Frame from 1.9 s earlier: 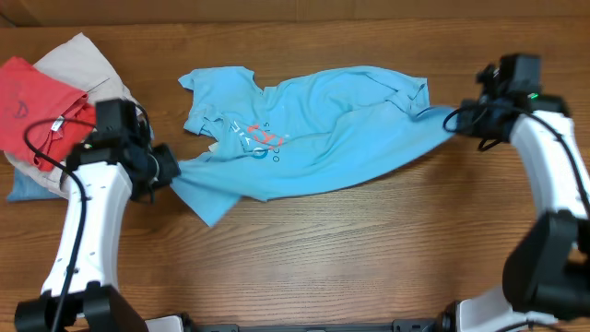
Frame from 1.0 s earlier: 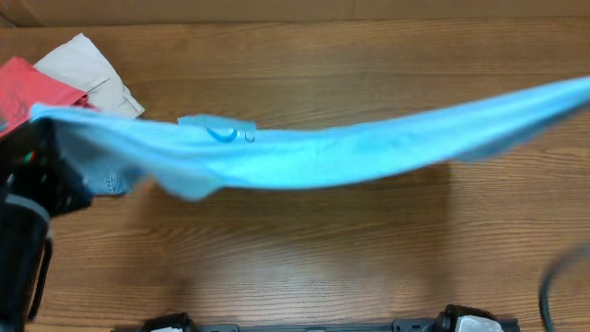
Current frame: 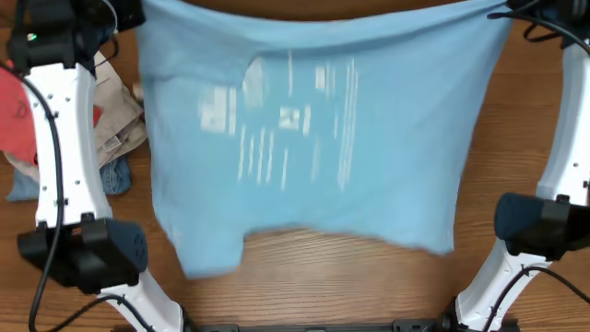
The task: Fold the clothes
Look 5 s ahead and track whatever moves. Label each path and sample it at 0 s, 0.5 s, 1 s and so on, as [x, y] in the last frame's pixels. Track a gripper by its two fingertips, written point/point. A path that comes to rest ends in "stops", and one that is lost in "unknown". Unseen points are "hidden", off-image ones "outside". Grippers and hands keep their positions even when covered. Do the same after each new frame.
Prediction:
light blue printed T-shirt: [312, 125] [350, 2] [318, 81] [323, 100] [324, 121] [331, 140] [337, 153] [257, 167] [272, 172] [276, 173] [277, 174]
robot's left gripper: outside outside [190, 120]/[191, 119] [204, 177]/[205, 177] [189, 179]/[189, 179] [176, 176]/[177, 176] [110, 140]/[110, 140] [156, 73]/[156, 73] [175, 104]/[175, 104] stops
robot's right gripper: outside outside [516, 94]/[516, 94] [493, 162]/[493, 162] [506, 177]/[506, 177] [514, 169]/[514, 169] outside [543, 68]/[543, 68] [431, 161]/[442, 167] [372, 233]/[384, 238] [370, 234]/[388, 242]

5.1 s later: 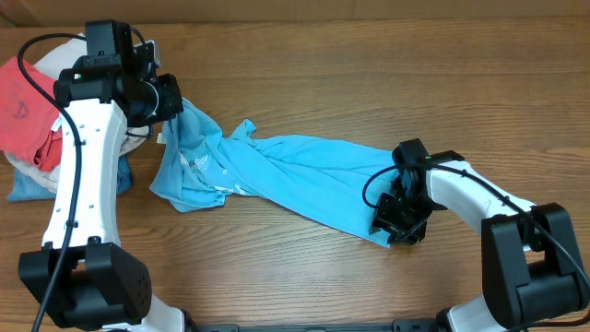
light blue printed T-shirt: [277, 174] [278, 175] [278, 175] [278, 175] [278, 175] [281, 156] [292, 142] [305, 129] [323, 65] [334, 40] [329, 98]
robot's left gripper: [175, 106]/[176, 106] [175, 106]/[176, 106] [175, 107]/[176, 106] [175, 107]/[176, 107] [176, 111]/[176, 111] [141, 98]/[142, 98] [60, 158]/[60, 158] [109, 32]/[109, 32] outside [192, 63]/[192, 63] [215, 166]/[215, 166]
robot's right gripper: [371, 234]/[389, 242] [383, 232]/[402, 239] [378, 235]/[400, 242] [375, 236]/[386, 239] [385, 239]/[385, 239] [463, 133]/[463, 133] [572, 119]/[572, 119] [502, 24]/[502, 24] outside [528, 59]/[528, 59] [474, 161]/[475, 161]

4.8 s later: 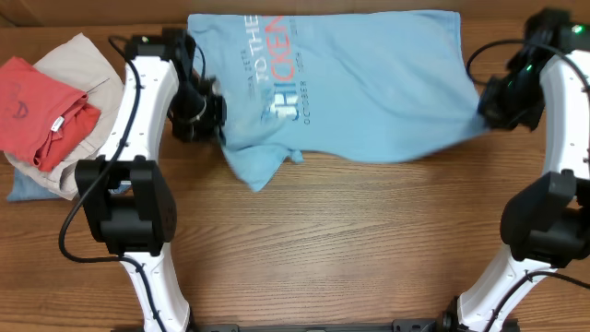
light blue printed T-shirt: [330, 89] [326, 113] [324, 132] [324, 136] [324, 144] [323, 153] [317, 145] [316, 136] [322, 150] [322, 152] [317, 145]
robot's left gripper: [222, 143]/[223, 143] [189, 166]/[189, 166] [174, 195]/[175, 195] [176, 217]/[176, 216] [170, 221]/[171, 221] [173, 233]/[173, 233] [168, 195]/[168, 195] [177, 198]/[177, 198] [182, 234]/[183, 234] [179, 241]/[179, 241] [178, 209]/[178, 209]
robot's right gripper: [485, 129]/[486, 129] [484, 185]/[485, 185] [509, 195]/[509, 195] [508, 199]/[509, 199] [502, 215]/[503, 215] [516, 219]/[516, 219] [492, 187]/[494, 189] [488, 182]/[488, 183] [521, 205]/[521, 205] [517, 209]/[517, 209] [496, 179]/[498, 181]

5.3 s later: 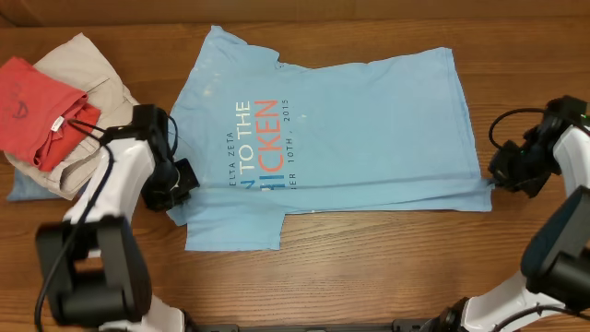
light blue printed T-shirt: [314, 140] [314, 138] [313, 136] [314, 132] [315, 131] [317, 132] [318, 133] [318, 124] [318, 122] [316, 122] [316, 137]
robot's left gripper: [184, 201]/[184, 201] [190, 186]/[190, 186] [195, 166]/[195, 166] [193, 164]/[193, 164] [208, 157]/[208, 157] [181, 161]/[181, 161] [182, 183]/[182, 183] [159, 168]/[159, 168] [175, 166]/[175, 166] [175, 173]/[175, 173] [166, 206]/[166, 206]
robot's right gripper: [492, 181]/[493, 182] [480, 163]/[480, 163] [481, 155]/[481, 155] [492, 163]/[492, 163] [485, 162]/[485, 162] [516, 155]/[517, 155] [513, 178]/[513, 179] [518, 157]/[520, 158] [504, 153]/[504, 154] [541, 156]/[541, 156] [540, 173]/[541, 174]

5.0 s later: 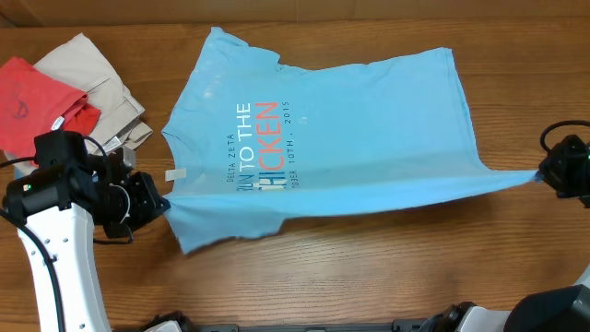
robot's left gripper: [166, 206]/[166, 206] [168, 211]/[168, 211] [172, 217]/[172, 217] [173, 185]/[174, 185] [182, 183]/[183, 183] stops
robot's right gripper: [540, 173]/[541, 174] [535, 181]/[537, 182] [531, 194]/[532, 195] [508, 178]/[509, 180] [509, 166]/[511, 167] [505, 167]/[512, 173] [484, 185]/[493, 192] [479, 186]/[488, 193] [479, 186]/[485, 191] [483, 185]/[483, 185] [501, 144]/[501, 145]

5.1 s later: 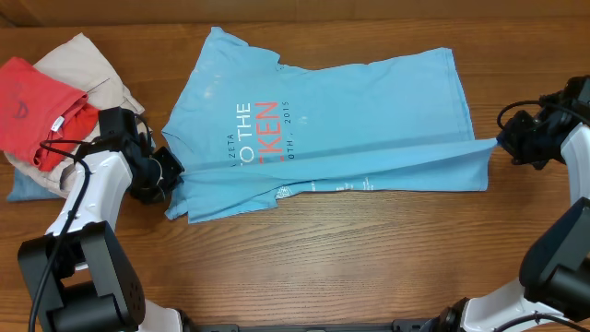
robot's left gripper: [179, 182]/[179, 182] [178, 179]/[179, 178] [171, 172]/[185, 157] [180, 196]/[196, 180] [170, 205]/[191, 189] [171, 196]/[187, 185] [192, 199]/[206, 191] [186, 196]/[202, 187] [181, 202]/[198, 193] [185, 201]/[199, 194] [187, 203]/[199, 197]
robot's right gripper: [500, 143]/[501, 143] [496, 146]/[496, 146] [479, 139]/[487, 144] [479, 157]/[488, 163] [476, 161]/[486, 168] [470, 174]/[482, 182] stops

